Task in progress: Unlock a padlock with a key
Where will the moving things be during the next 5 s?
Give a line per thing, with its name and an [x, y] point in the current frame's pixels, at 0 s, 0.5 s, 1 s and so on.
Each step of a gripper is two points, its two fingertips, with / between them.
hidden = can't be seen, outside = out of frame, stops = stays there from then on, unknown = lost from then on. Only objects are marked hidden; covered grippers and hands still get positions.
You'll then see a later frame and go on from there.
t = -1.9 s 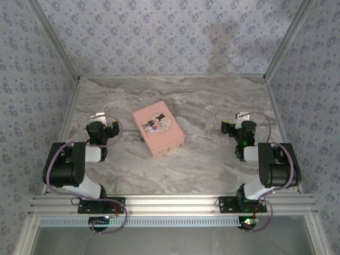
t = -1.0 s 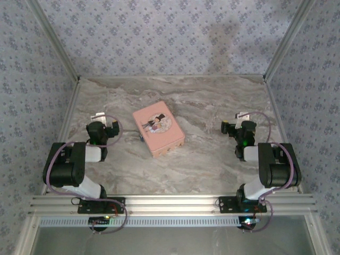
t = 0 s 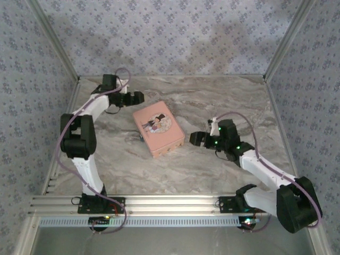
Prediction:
pink tin box: [159, 129] [159, 130] [162, 128] [164, 127] stops
small blue padlock: [142, 139] [142, 140] [151, 141] [159, 142] [165, 143] hidden hidden hidden hidden hidden hidden
robot's left gripper: [131, 101]/[143, 98] [142, 110]/[153, 108] [136, 122]/[148, 120] [142, 125]/[155, 121] [136, 130]/[151, 125] [139, 134]/[155, 131] [161, 138]/[177, 139] stops
robot's right gripper: [190, 136]/[201, 138] [174, 144]/[183, 146] [176, 125]/[185, 129] [180, 112]/[189, 116] [187, 113]/[199, 116] [226, 129]/[233, 132] [229, 137]/[233, 140] [229, 138]/[233, 140] [229, 136]/[234, 139] [233, 135]/[234, 136] [233, 131]/[233, 132]

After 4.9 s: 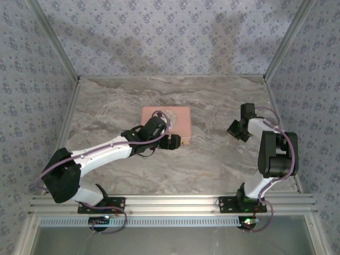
robot's left gripper: [162, 138]/[178, 139] [163, 135]/[179, 136] [172, 111]/[181, 112] [187, 104]/[192, 110] [192, 107]/[196, 113] [194, 107]/[196, 110] [193, 109]/[194, 109] [192, 104]/[195, 109] [194, 104]/[196, 108] [196, 106]/[198, 109] [196, 107]/[196, 107]
robot's right gripper: [233, 133]/[234, 133] [231, 117]/[232, 117] [215, 102]/[215, 102] [198, 104]/[198, 104] [195, 103]/[195, 103] [194, 103]/[194, 103] [195, 103]/[195, 104] [195, 104]/[195, 104] [196, 104]/[196, 104] stops

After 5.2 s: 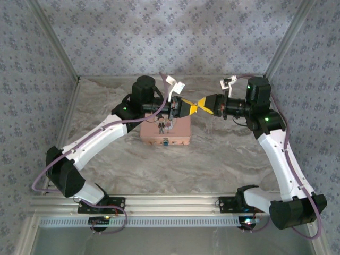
small silver key: [197, 108] [195, 110] [195, 118] [194, 119] [193, 118] [192, 118] [191, 117] [191, 115] [191, 115] [191, 120] [191, 124]
robot's left gripper: [196, 107]/[196, 107] [195, 110]/[195, 110] [195, 118]/[195, 118] [195, 119]/[195, 119] [195, 121]/[195, 121] [192, 121]/[192, 123] [187, 115]/[187, 119] [191, 118]/[191, 119] [190, 119]/[190, 119] [190, 126]/[190, 126] [189, 128]/[189, 128]
robot's right gripper: [199, 102]/[199, 103] [202, 106]/[203, 108] [198, 113]/[200, 112] [195, 118]/[196, 116] [195, 119]/[195, 118] [194, 117]/[194, 117] [195, 115]/[195, 115] [194, 113]/[194, 113] [194, 115]/[194, 114] [193, 118]/[196, 114] [192, 120]/[194, 119]

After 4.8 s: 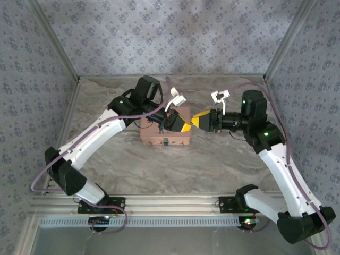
small silver key: [191, 124] [191, 124] [190, 124] [190, 118] [191, 112] [192, 110] [192, 110] [193, 109] [195, 110] stops
robot's left gripper: [190, 128]/[190, 128] [190, 127]/[190, 127] [187, 125]/[188, 128] [179, 114]/[182, 118] [185, 113]/[186, 114] [188, 113]/[188, 113] [189, 113]/[189, 113] [190, 112]/[190, 112] [190, 106]/[191, 108] [193, 109]/[193, 110] [193, 108]/[194, 111]
robot's right gripper: [192, 120]/[194, 117] [192, 121]/[193, 119] [191, 118]/[191, 118] [196, 109]/[196, 109] [193, 108]/[194, 108] [195, 106]/[195, 106] [195, 106]/[195, 106] [196, 105]/[196, 105] [198, 109]/[198, 109] [200, 107]/[200, 107] [201, 107]/[201, 107]

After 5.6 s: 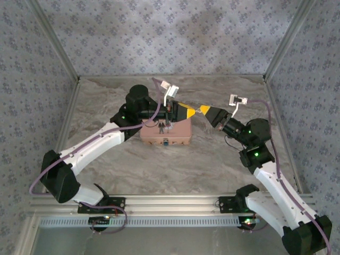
small silver key: [198, 111] [195, 115] [192, 122] [191, 125] [190, 124] [189, 118] [189, 117] [189, 116] [189, 118] [176, 151] [177, 147]
robot's left gripper: [194, 110]/[194, 110] [192, 113]/[192, 113] [189, 122]/[189, 122] [189, 124]/[189, 124] [188, 121]/[188, 122] [182, 116]/[183, 116] [185, 112]/[185, 113] [186, 112]/[186, 112] [189, 114]/[189, 114] [188, 115]/[188, 115] [164, 136]/[170, 137]
robot's right gripper: [201, 107]/[201, 107] [209, 109]/[212, 110] [194, 120]/[196, 119] [193, 125]/[195, 123] [192, 123]/[193, 122] [192, 118]/[192, 117] [192, 116]/[192, 116] [191, 115]/[191, 115] [191, 115]/[191, 115] [193, 116]/[195, 116] [184, 142]/[189, 141]

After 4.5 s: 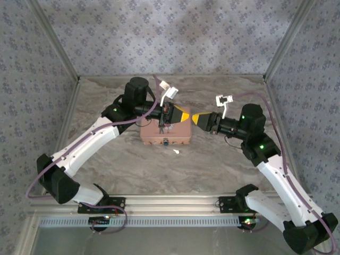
robot's left gripper: [188, 115]/[188, 115] [164, 135]/[171, 137] [150, 146]/[158, 146] [150, 147]/[158, 147] [150, 149]/[157, 148] [149, 149]/[156, 148] [149, 149]/[156, 148] [149, 149]/[156, 148] [152, 143]/[159, 142] [154, 139]/[162, 138] [154, 139]/[162, 138]
robot's right gripper: [193, 116]/[195, 116] [185, 142]/[189, 141] [177, 153]/[184, 151] [173, 146]/[182, 145] [175, 145]/[181, 144] [175, 146]/[181, 145] [178, 146]/[181, 146] [180, 151]/[181, 151] [184, 140]/[184, 140] [180, 145]/[186, 144] [179, 147]/[185, 146]

